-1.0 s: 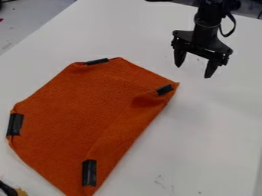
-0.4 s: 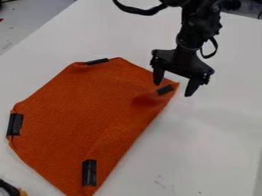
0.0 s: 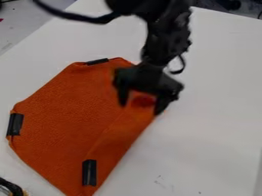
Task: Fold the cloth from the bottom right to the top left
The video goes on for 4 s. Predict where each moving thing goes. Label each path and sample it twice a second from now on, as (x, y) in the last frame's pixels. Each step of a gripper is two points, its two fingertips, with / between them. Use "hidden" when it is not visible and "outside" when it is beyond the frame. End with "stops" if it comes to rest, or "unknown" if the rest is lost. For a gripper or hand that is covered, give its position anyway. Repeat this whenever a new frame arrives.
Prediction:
orange cloth: (87, 116) (87, 116) (87, 116) (86, 116) (86, 116) (85, 112) (83, 104) stops
robot gripper: (123, 106)/(156, 115) (99, 132)/(134, 136) (74, 157)/(112, 157) (74, 172)/(96, 171) (84, 165)/(89, 165) (83, 133)/(88, 133) (70, 90)/(75, 91) (65, 96)/(70, 95) (55, 82)/(72, 86)

